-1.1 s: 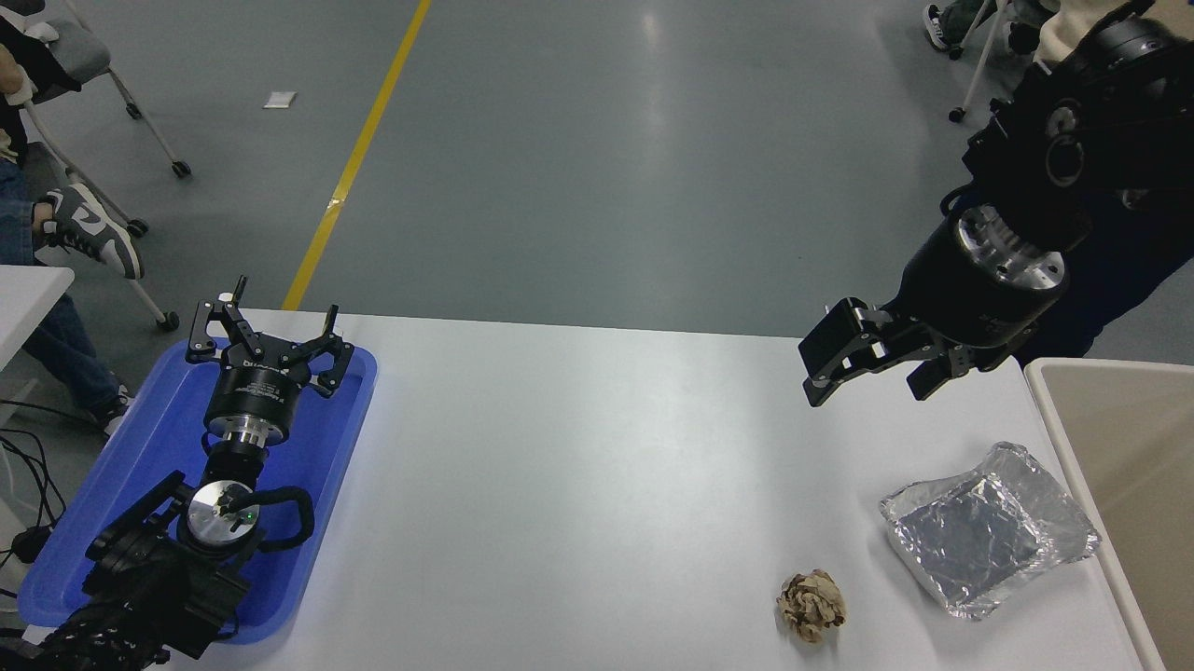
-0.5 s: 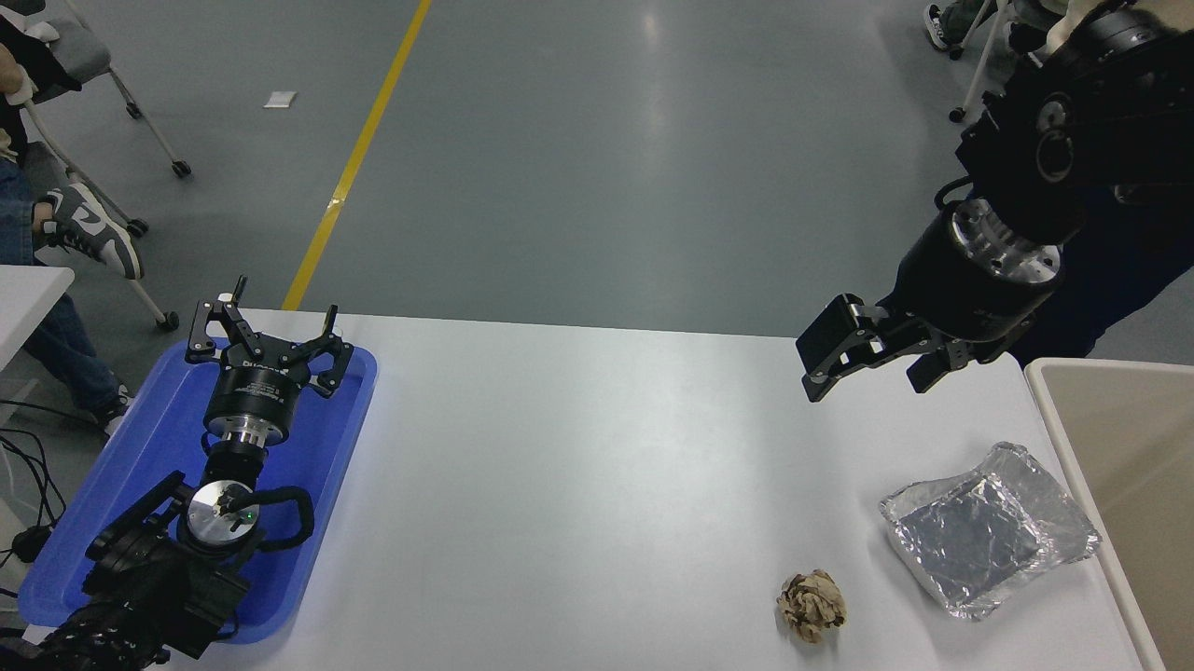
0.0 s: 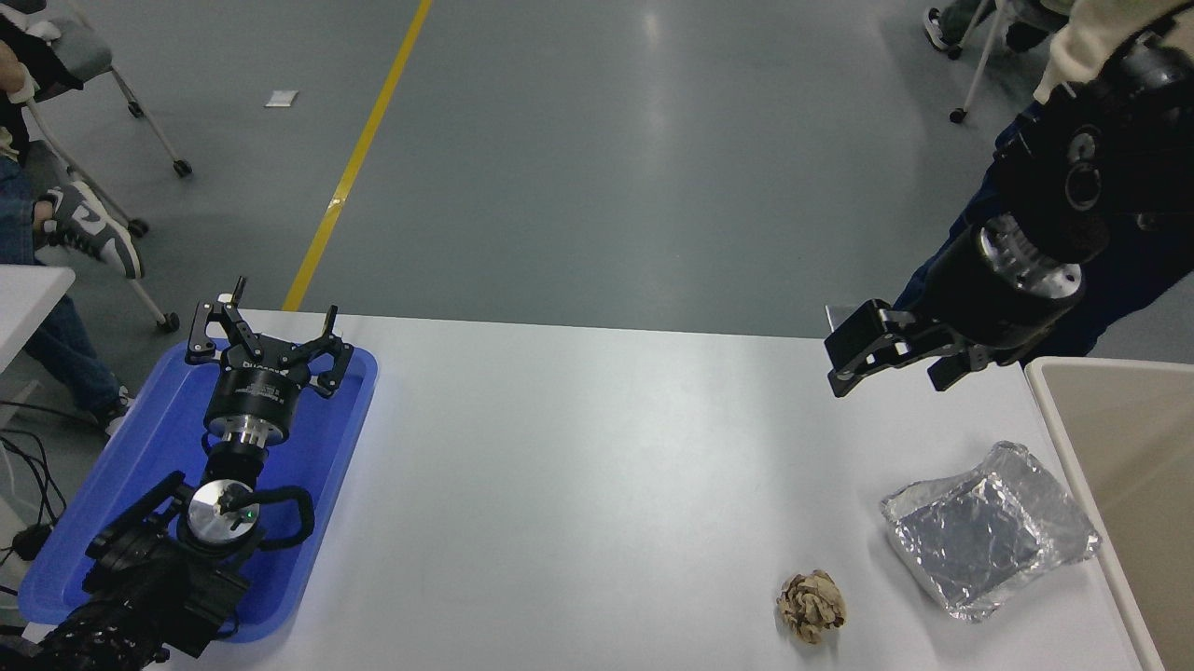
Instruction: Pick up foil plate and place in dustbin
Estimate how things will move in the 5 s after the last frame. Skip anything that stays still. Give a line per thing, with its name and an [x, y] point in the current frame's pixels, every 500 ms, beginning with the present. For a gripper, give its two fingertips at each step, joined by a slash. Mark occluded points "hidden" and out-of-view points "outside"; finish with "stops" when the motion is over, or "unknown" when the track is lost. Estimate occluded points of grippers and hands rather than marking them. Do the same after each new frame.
foil plate: [987, 529] [987, 529] [987, 529] [987, 529] [987, 529] [987, 530] [976, 553] [976, 516] [1030, 449] [1071, 375] [1086, 361]
robot's right gripper: [848, 390]/[940, 384] [1011, 403]/[1100, 391] [1111, 484]/outside [1078, 535]/[1170, 575] [1018, 552]/[1098, 599] [1017, 568]/[1046, 586] [1019, 575]/[1019, 575] [1026, 532]/[1026, 532] [1081, 450]/[1081, 450] [1139, 362]/[1139, 362] [1154, 340]/[1154, 340]

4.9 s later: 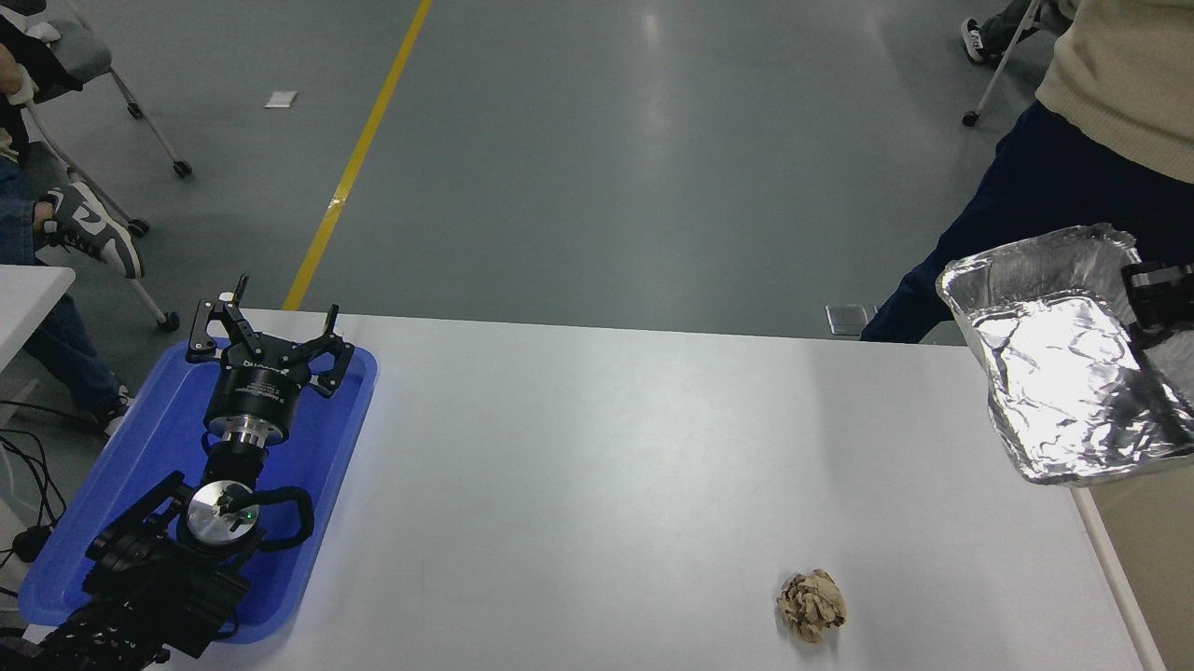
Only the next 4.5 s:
foil plate: [1077, 356] [1127, 376] [1181, 381] [1184, 407] [1172, 458] [1160, 490] hidden hidden hidden hidden
robot's right gripper: [1151, 338]/[1151, 338] outside outside outside outside outside outside [1120, 415]/outside [970, 384]/[1054, 384] [865, 406]/[949, 397]

